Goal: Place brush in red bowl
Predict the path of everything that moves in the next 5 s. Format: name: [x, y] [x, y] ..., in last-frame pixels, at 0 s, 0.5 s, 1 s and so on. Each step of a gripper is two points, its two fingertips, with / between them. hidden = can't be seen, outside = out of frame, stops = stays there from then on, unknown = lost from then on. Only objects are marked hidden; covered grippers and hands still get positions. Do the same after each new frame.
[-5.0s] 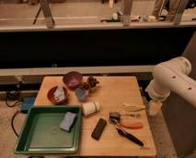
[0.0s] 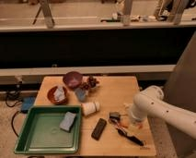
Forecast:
robot's right gripper: [129, 135]/[127, 113] [128, 136]/[126, 115] [127, 137]/[126, 116] [130, 141]/[127, 118] [124, 147]/[118, 123] [122, 149]/[116, 125] [123, 149]/[118, 125] [126, 146]/[122, 122] [126, 147]/[122, 124] [125, 149]/[122, 125] [123, 149]/[120, 127]

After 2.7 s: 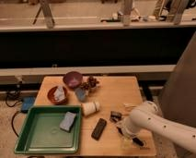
black-handled dish brush: [126, 129] [126, 129] [126, 129] [126, 129] [125, 129] [123, 128] [119, 124] [115, 121] [111, 117] [106, 113] [102, 109]
robot's right gripper: [122, 149]/[116, 125] [124, 148]/[119, 124] [127, 146]/[123, 122] [126, 148]/[122, 124] [125, 149]/[121, 126] [122, 146]/[119, 130] [121, 140]/[120, 136] [121, 135]/[121, 133] [120, 129]/[120, 125] [115, 122]/[115, 119] [112, 117]/[111, 114]

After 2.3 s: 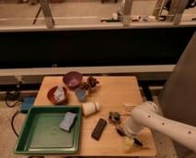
black-handled dish brush: [125, 130] [121, 126] [116, 122] [112, 118] [108, 115] [104, 111] [100, 107] [96, 103] [92, 99] [87, 96] [83, 92]
black remote control: [99, 129] [99, 129] [98, 130] [98, 130] [97, 130] [97, 130] [97, 130] [96, 131] stops
robot's right gripper: [123, 149]/[120, 127] [121, 143]/[120, 134] [120, 137]/[120, 135] [121, 130]/[120, 128] [117, 124]/[117, 121] [114, 120]/[114, 117] [110, 113]/[109, 110] [101, 107]/[101, 105] [96, 104]/[95, 101] [91, 101]/[90, 98] [86, 97]/[85, 95]

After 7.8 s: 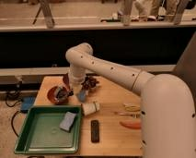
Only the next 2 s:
black-handled dish brush: [71, 91] [71, 91] [71, 91] [71, 90] [66, 89]
robot's right gripper: [74, 93]/[73, 91] [74, 93]/[73, 91] [74, 92]/[72, 90] [73, 90]/[72, 89] [70, 89]/[69, 89]

